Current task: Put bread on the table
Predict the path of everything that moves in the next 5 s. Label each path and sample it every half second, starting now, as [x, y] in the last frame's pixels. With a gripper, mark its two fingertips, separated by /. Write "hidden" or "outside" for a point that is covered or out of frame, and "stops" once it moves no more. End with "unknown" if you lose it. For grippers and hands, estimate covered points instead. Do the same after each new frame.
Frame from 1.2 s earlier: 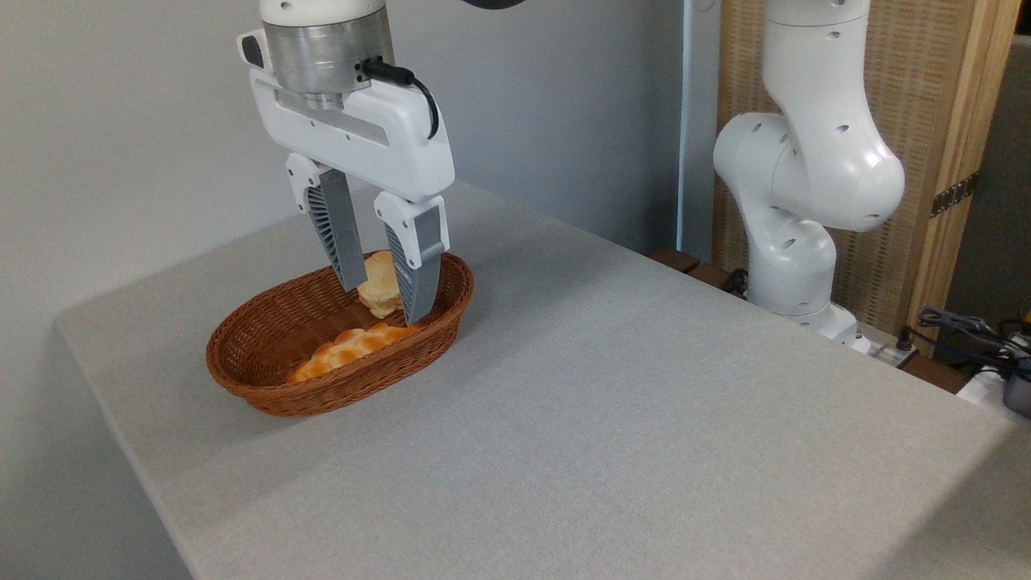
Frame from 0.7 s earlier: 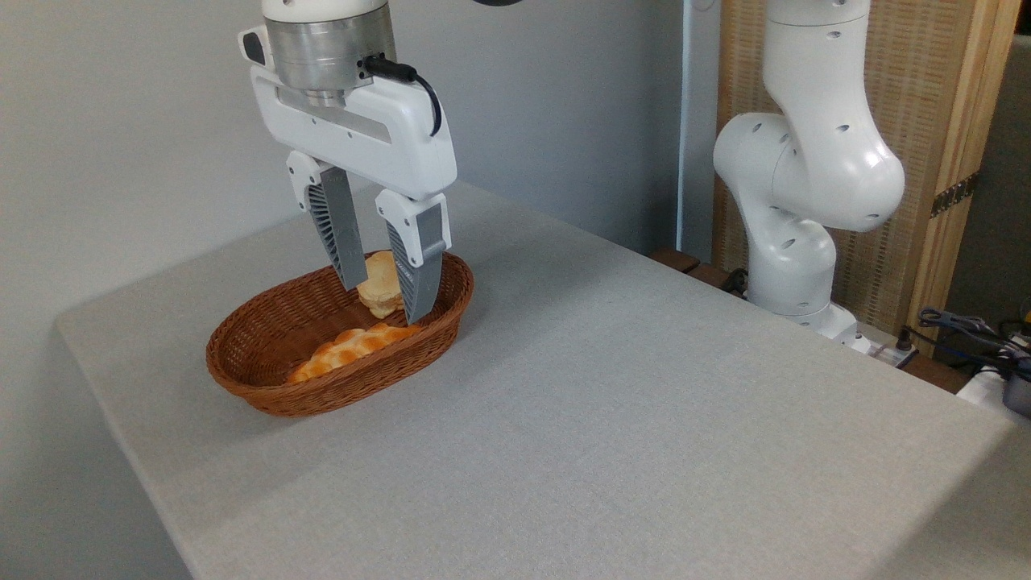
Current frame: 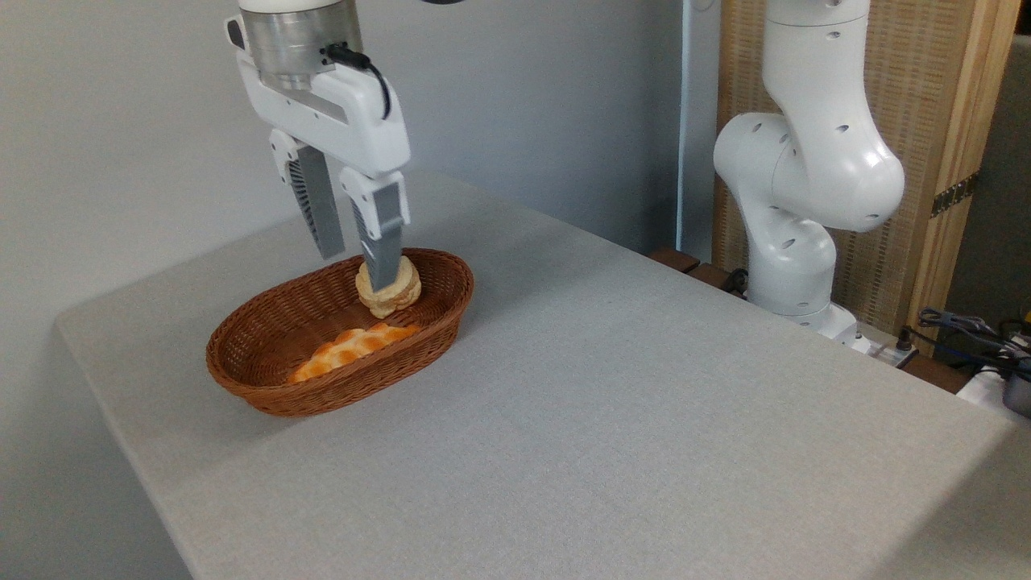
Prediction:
long braided bread: [356, 356] [356, 356] [356, 356] [356, 356] [354, 356] [350, 355] [343, 350] [337, 329] [367, 339] [385, 408] [393, 435]
robot gripper: [330, 256]/[380, 290] [304, 304]/[346, 333] [325, 342]/[362, 369] [327, 350]/[358, 371] [327, 350]/[356, 371] [327, 349]/[354, 367] [323, 342]/[347, 358] [315, 316]/[334, 330] [343, 319]/[361, 332] [366, 359]/[394, 379] [367, 344]/[407, 371]

